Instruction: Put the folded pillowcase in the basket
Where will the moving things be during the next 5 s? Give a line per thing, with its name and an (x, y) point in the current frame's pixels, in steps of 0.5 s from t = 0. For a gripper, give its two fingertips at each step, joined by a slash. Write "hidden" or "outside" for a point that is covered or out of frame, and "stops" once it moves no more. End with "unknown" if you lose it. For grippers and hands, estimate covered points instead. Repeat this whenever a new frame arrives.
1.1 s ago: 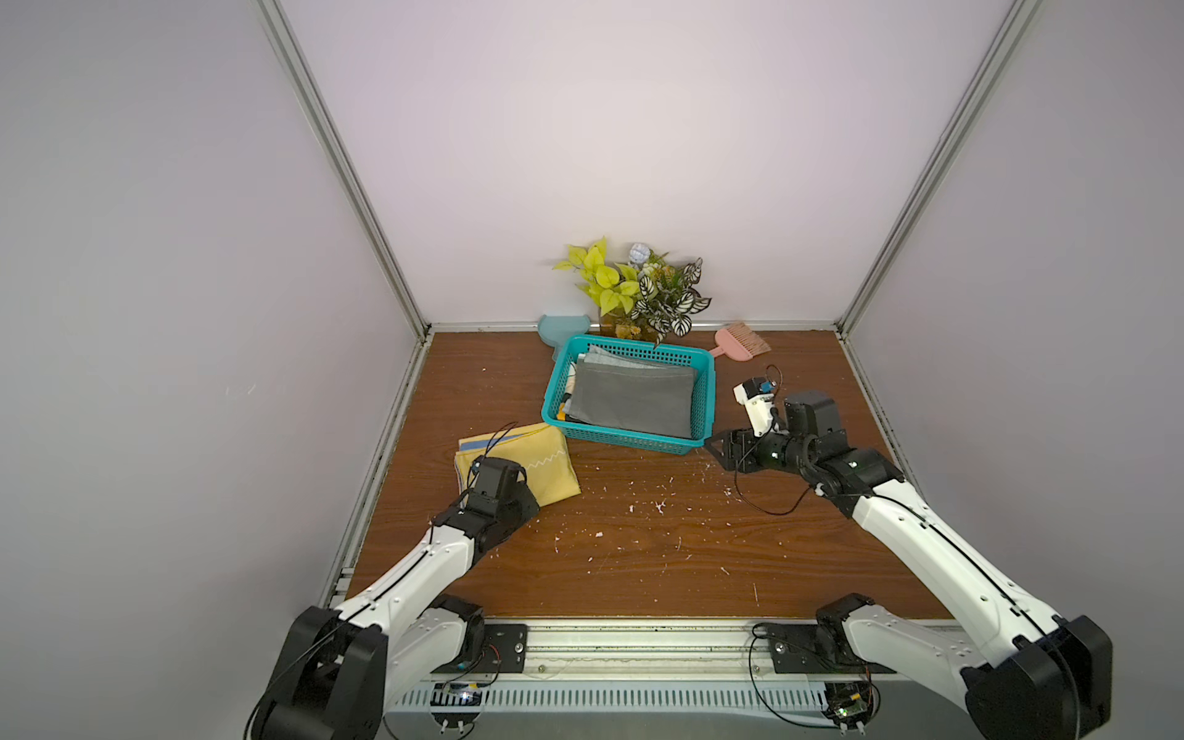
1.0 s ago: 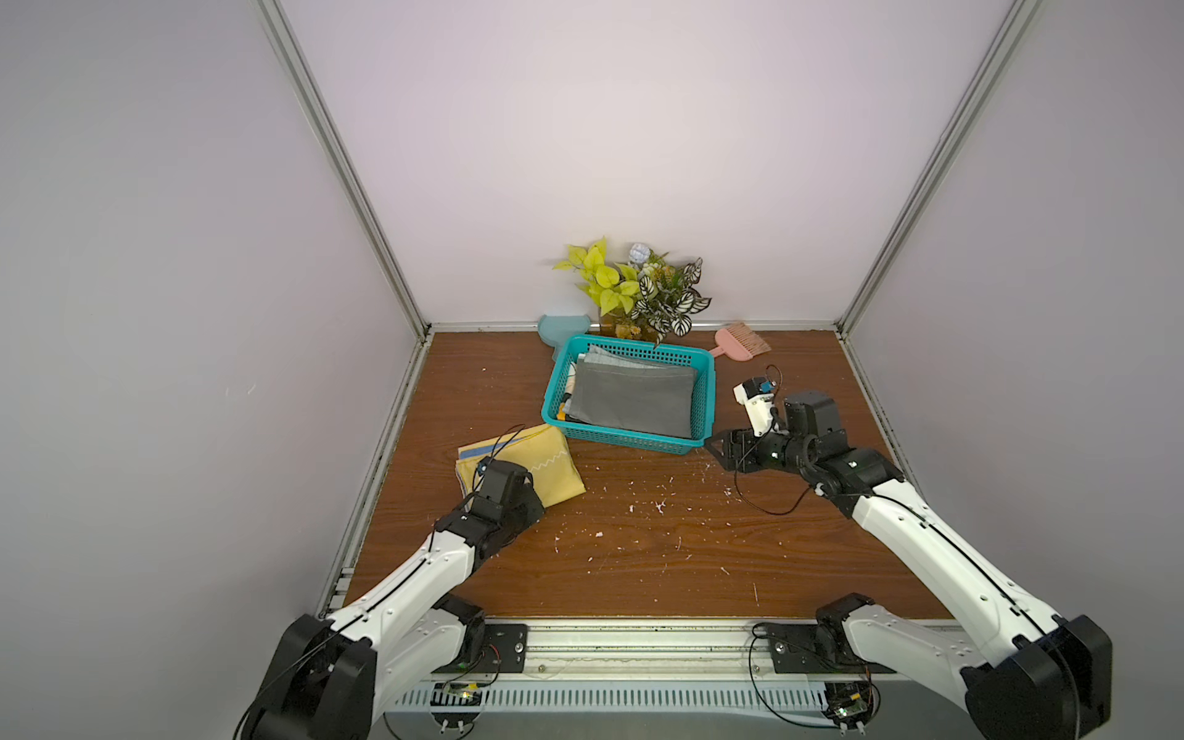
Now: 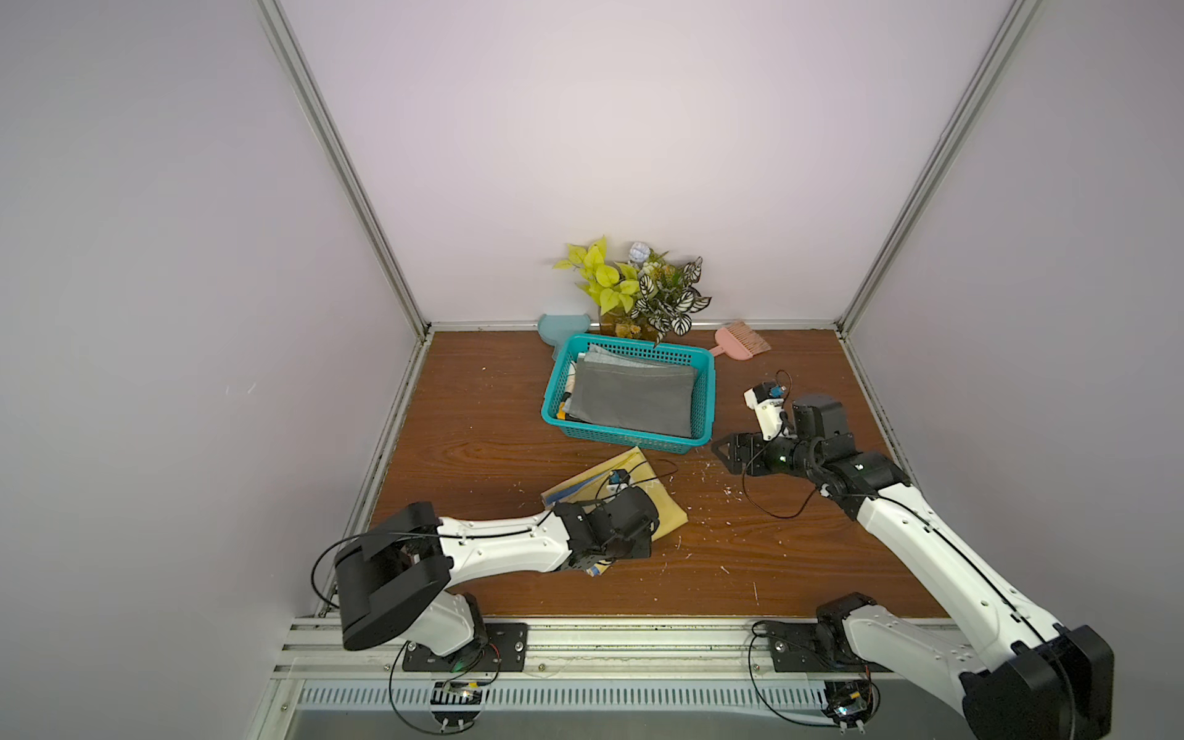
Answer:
folded yellow pillowcase: (614, 507) (656, 514) (655, 512) (656, 513) (662, 516) (667, 514) (647, 428) (640, 402) stops
robot's left gripper: (642, 539)/(643, 538) (671, 548)/(694, 552) (620, 532)/(655, 531) (582, 541)/(615, 533) (620, 533)/(630, 530) (643, 531)/(645, 531) (636, 443)/(637, 443) (597, 383)/(598, 383) (583, 384)/(615, 382) (507, 351)/(557, 348) (456, 425)/(502, 418)
robot's right gripper: (713, 446)/(742, 443) (718, 472)/(747, 474) (705, 489)/(733, 490) (690, 503)/(717, 501) (692, 517)/(700, 517) (697, 518)/(697, 518) (689, 422)/(690, 421) (671, 393)/(672, 393) (672, 390)/(687, 391) (715, 367)/(755, 367) (752, 392)/(796, 397)

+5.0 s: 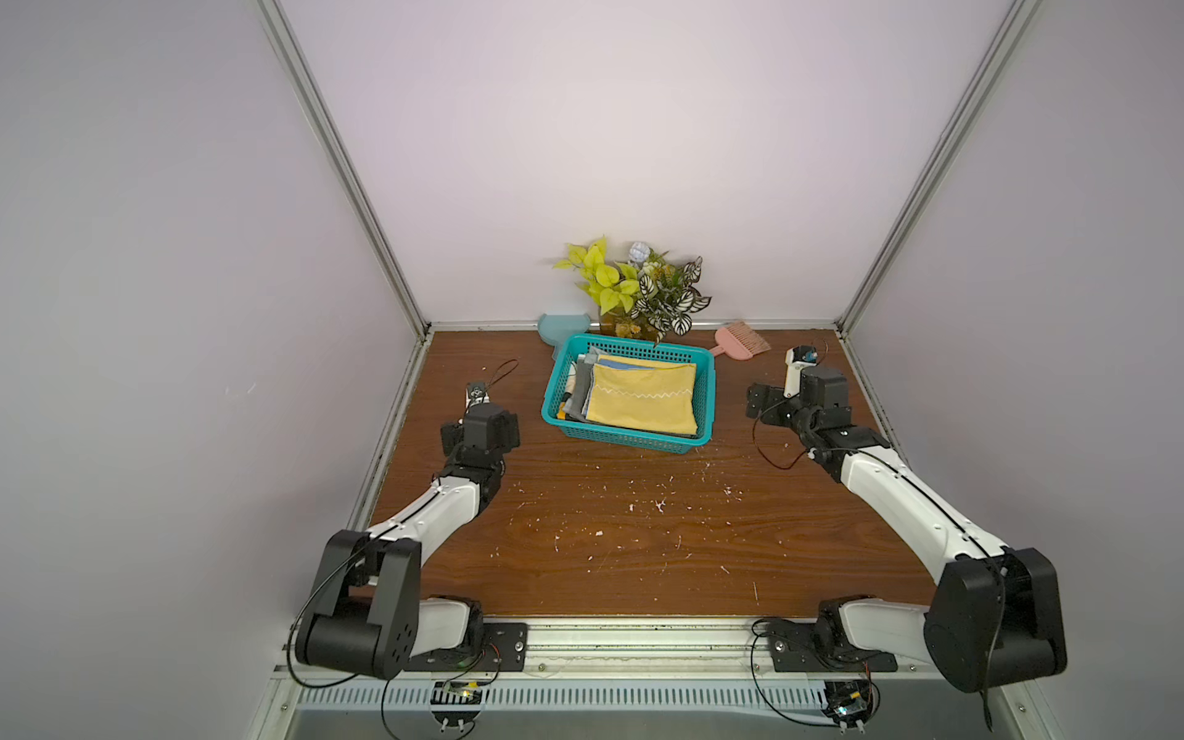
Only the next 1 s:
robot's right gripper: (749, 390)/(792, 395) (772, 424)/(818, 428) (769, 431)/(813, 433)

